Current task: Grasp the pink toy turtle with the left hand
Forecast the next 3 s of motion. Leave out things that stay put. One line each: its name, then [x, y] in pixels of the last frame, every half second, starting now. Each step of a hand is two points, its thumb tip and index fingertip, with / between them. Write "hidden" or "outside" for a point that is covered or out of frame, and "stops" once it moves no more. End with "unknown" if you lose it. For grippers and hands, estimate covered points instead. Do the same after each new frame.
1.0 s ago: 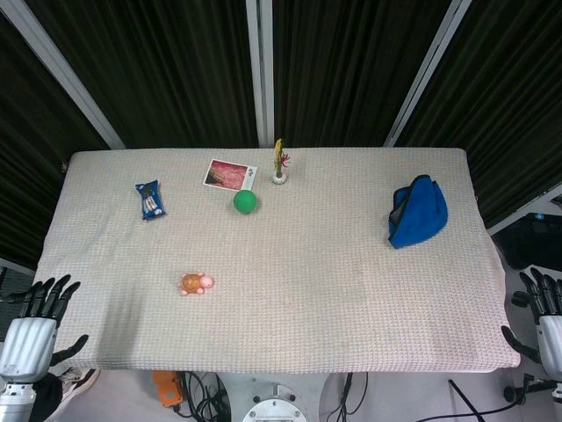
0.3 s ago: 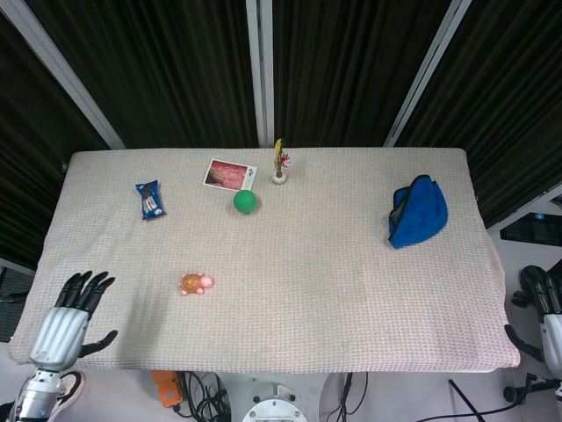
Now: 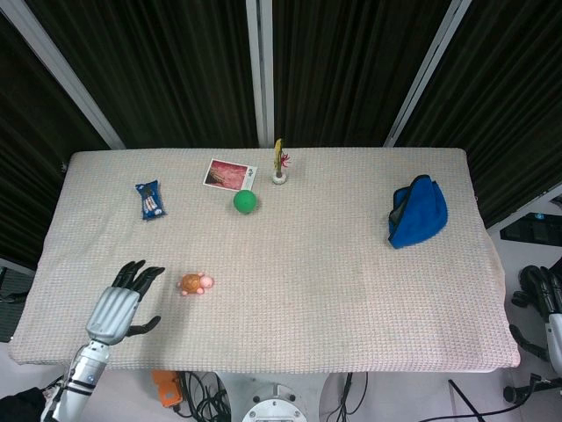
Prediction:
left hand: [159, 318]/[163, 269] [184, 295]/[189, 261] [187, 291]/[193, 266] [188, 290]/[189, 274] [190, 292]/[192, 276] [191, 293]/[192, 277] [191, 291]/[188, 280]

